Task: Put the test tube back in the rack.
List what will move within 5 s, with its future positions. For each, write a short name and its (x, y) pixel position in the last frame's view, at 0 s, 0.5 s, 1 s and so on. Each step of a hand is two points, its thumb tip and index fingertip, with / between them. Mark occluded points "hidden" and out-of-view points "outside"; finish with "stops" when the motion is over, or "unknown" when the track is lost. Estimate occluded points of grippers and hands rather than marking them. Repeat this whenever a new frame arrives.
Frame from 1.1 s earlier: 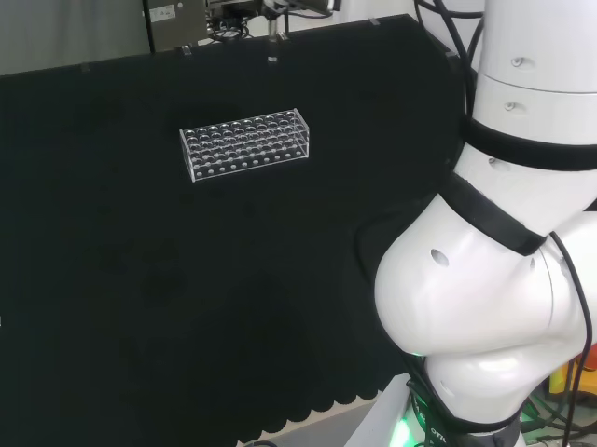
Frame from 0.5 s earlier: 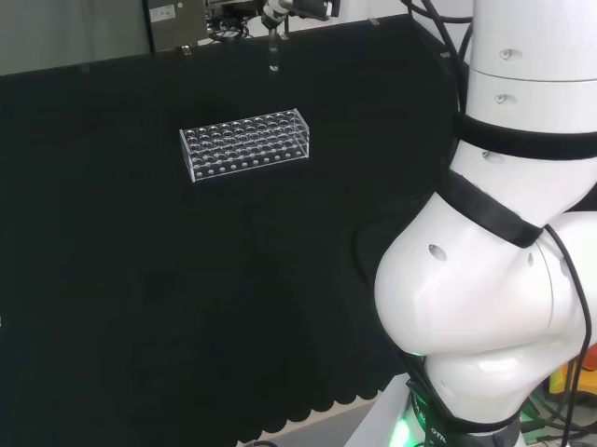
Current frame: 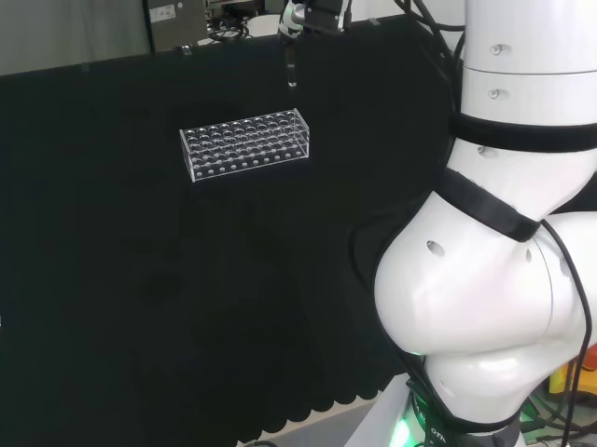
clear glass test tube: (290, 63) (298, 76) (297, 86) (293, 94) (293, 99) (294, 101) (294, 104) (294, 109) (292, 115) (293, 121) (293, 126)
robot hand: (287, 40)/(296, 36) (293, 53)/(302, 49) (292, 63)/(301, 61) (287, 72)/(297, 69) (288, 77)/(297, 73) (290, 80)/(299, 76) (290, 83)/(299, 79) (289, 88)/(299, 84) (288, 94)/(298, 90) (288, 100)/(299, 96) (290, 105)/(300, 101)

